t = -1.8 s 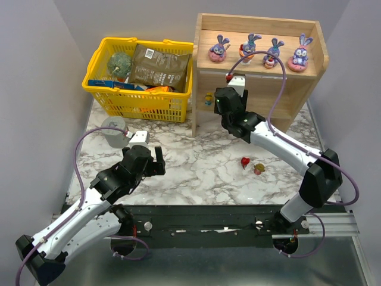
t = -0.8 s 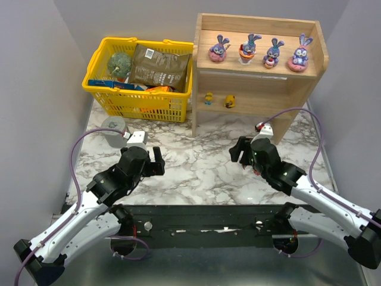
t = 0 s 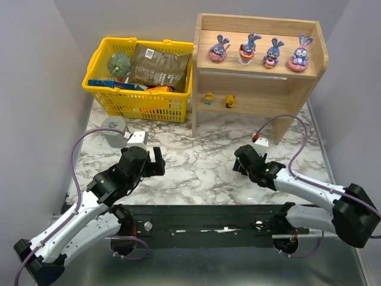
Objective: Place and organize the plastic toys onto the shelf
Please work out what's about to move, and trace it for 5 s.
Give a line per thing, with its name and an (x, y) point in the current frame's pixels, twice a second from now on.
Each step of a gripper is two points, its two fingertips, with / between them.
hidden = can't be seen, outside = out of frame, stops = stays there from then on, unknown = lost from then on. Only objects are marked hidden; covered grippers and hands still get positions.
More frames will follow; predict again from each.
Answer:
robot's right gripper: (237, 163)/(250, 166) (233, 164)/(247, 168) (226, 162)/(240, 166) (222, 161)/(235, 165) (231, 164)/(246, 168) (232, 163)/(248, 166) (234, 161)/(247, 163) (236, 159)/(247, 162) (237, 157)/(244, 159) (238, 154)/(245, 156) (245, 128)/(253, 131)

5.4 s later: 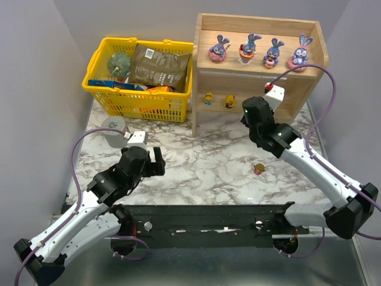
robot's right gripper: (249, 112)/(257, 115) (249, 108)/(257, 110) (247, 106)/(255, 108) (246, 103)/(255, 106) (245, 102)/(256, 106) (245, 105)/(258, 109) (244, 106)/(262, 111) (255, 113)/(256, 113) (250, 117)/(250, 117) (248, 111)/(248, 111) (246, 109)/(246, 109)

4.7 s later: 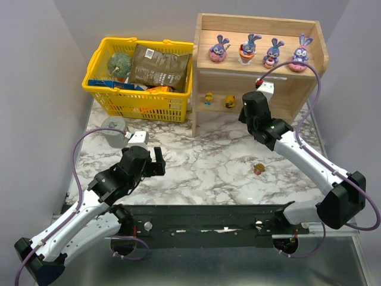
robot's right gripper: (246, 110)/(246, 110) (247, 109)/(247, 109) (248, 107)/(248, 107) (254, 117)/(257, 118) (257, 152)/(267, 158) (257, 166)/(269, 175) (256, 166)/(266, 173) (256, 165)/(265, 171) (257, 165)/(263, 169) (258, 153)/(264, 157) (268, 118)/(275, 122)

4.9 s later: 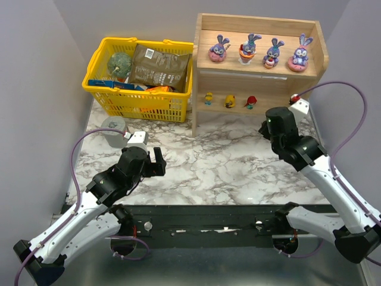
robot's right gripper: (266, 123)/(273, 127) (270, 113)/(278, 115) (273, 109)/(281, 112) (270, 109)/(278, 111) (270, 108)/(278, 111) (271, 107)/(278, 109) (271, 105)/(278, 107) (273, 104)/(280, 106) stops

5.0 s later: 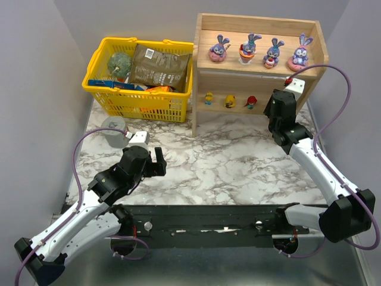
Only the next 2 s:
robot's right gripper: (273, 103)/(282, 106) (273, 104)/(283, 107) (272, 103)/(284, 107) (273, 102)/(286, 106) (260, 125)/(278, 129)

